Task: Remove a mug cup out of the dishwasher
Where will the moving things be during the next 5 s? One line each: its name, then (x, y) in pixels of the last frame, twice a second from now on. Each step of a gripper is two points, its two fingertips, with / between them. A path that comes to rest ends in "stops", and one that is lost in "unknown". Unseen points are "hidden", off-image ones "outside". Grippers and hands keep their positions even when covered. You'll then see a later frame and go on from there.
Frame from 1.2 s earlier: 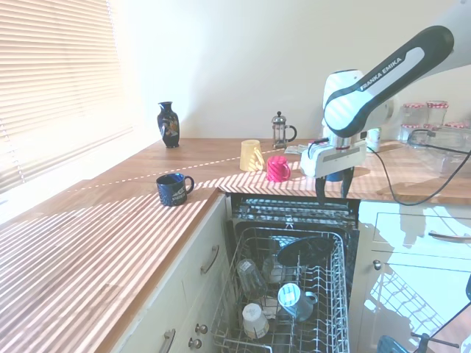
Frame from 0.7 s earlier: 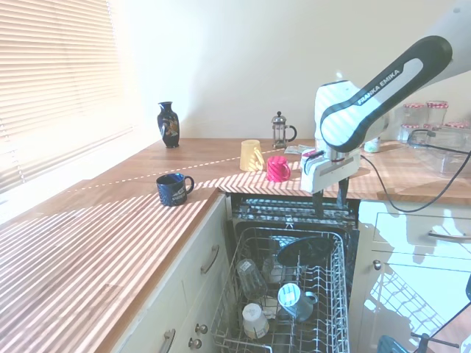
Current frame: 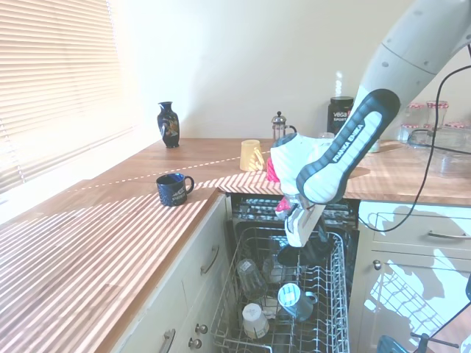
light blue mug: (297, 302) (297, 302) (297, 302) (297, 302) (297, 302) (296, 302) (295, 302) (294, 301) (285, 290) (271, 259) (265, 210)
gripper: (322, 240)/(313, 260) (317, 256)/(311, 276) (315, 272)/(312, 293) (313, 286)/(312, 308) (308, 288)/(307, 310) (311, 292)/(310, 308) (312, 296)/(312, 304) (312, 302)/(312, 303) (303, 292)/(303, 293) (288, 264)/(288, 264) (278, 210)/(278, 210)

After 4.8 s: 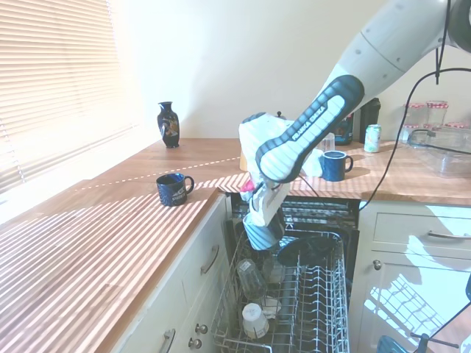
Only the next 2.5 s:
light blue mug: (263, 231) (269, 179) (290, 166) (302, 167) stops
gripper: (280, 232)/(279, 233) (284, 186)/(284, 187) (306, 173)/(306, 173) (319, 177)/(318, 177) (316, 178)/(315, 178) (314, 181)/(314, 182)

